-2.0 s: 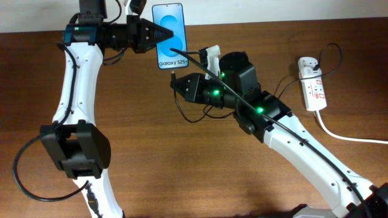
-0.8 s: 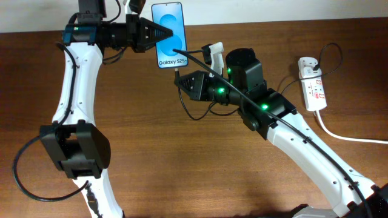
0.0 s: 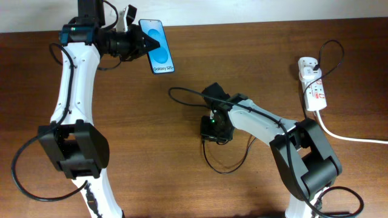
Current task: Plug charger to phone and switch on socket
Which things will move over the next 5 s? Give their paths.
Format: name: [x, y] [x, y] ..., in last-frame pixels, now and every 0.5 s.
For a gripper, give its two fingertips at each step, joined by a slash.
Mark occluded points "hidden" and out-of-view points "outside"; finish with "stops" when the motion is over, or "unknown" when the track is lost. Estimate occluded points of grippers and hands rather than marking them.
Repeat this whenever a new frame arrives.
blue-screen Galaxy phone: [156, 47] [155, 47] [143, 47] [137, 48] [140, 44] [144, 37] [146, 32] [159, 35] [160, 35] [164, 36] [164, 36]
black charger cable: [276, 118] [276, 118] [276, 118] [276, 118] [275, 117] [267, 110] [254, 98] [254, 95] stops
robot's left gripper: [158, 45]/[158, 45] [156, 45]/[156, 45] [138, 46]/[138, 45] [138, 46]/[139, 46] [138, 47]/[139, 46] [147, 30]/[146, 30] [147, 30]/[147, 29] [160, 33]/[160, 33] [160, 33]/[160, 33] [165, 34]/[165, 34] [165, 34]/[165, 34]
robot's right gripper: [204, 138]/[212, 139] [204, 134]/[215, 138] [205, 140]/[210, 140] [203, 146]/[208, 147] [203, 147]/[205, 147] [183, 115]/[183, 115] [166, 95]/[166, 94] [165, 87]/[165, 87] [171, 83]/[171, 83] stops

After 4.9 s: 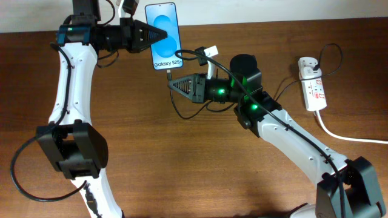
blue-screen Galaxy phone: [164, 36] [164, 36] [164, 36] [165, 36] [167, 37] [162, 49] [168, 80] [179, 91] [182, 96] [186, 101] [189, 104]
black charger cable: [256, 94] [256, 93] [256, 93] [256, 93] [257, 94] [257, 97] [260, 106] [264, 109] [266, 110] [267, 112] [268, 113]
robot's left gripper: [165, 34]/[165, 34] [165, 34]/[165, 34] [166, 34]/[166, 34] [167, 35]/[167, 34] [169, 35]/[169, 35] [168, 39]/[168, 39] [175, 87]/[176, 87] [193, 99]/[194, 99] [188, 104]/[196, 101] [142, 88]/[168, 84] [112, 49]/[144, 38]
robot's right gripper: [170, 84]/[170, 84] [172, 82]/[172, 82] [172, 82]/[172, 82] [172, 83]/[172, 83] [173, 81]/[173, 81] [173, 87]/[183, 89] [181, 109]/[198, 111] [181, 110]/[199, 112] [186, 112]/[205, 116] [230, 110]/[257, 118] [351, 71]/[377, 92]

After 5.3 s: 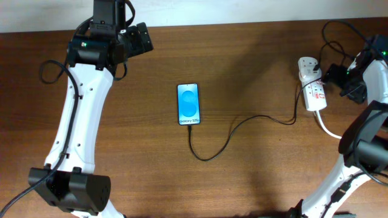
robot's right gripper: [323, 83]/[348, 97] [322, 82]/[345, 96] [319, 82]/[340, 97] [315, 83]/[336, 98] [328, 82]/[350, 99] [322, 82]/[342, 98] [318, 81]/[337, 97] [317, 82]/[336, 98] [319, 87]/[338, 105] [325, 87]/[346, 105] [319, 80]/[340, 96]

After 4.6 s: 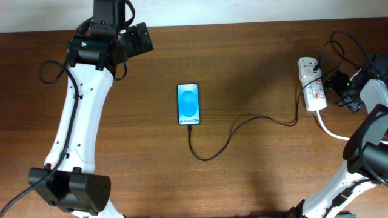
robot's right gripper: [325, 84]/[346, 101] [319, 80]/[339, 97] [318, 81]/[338, 98] [317, 81]/[339, 96] [317, 81]/[339, 95] [298, 86]/[321, 96] [331, 78]/[357, 95] [301, 141]/[327, 162] [288, 137]/[315, 154] [276, 133]/[308, 137] [274, 140]/[306, 138]

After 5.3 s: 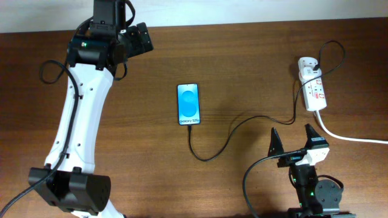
robot's left gripper: [112, 49]/[144, 38] [112, 49]/[144, 38] [112, 56]/[144, 46] [106, 101]/[139, 92] [102, 132]/[135, 131] [104, 136]/[137, 136] stops

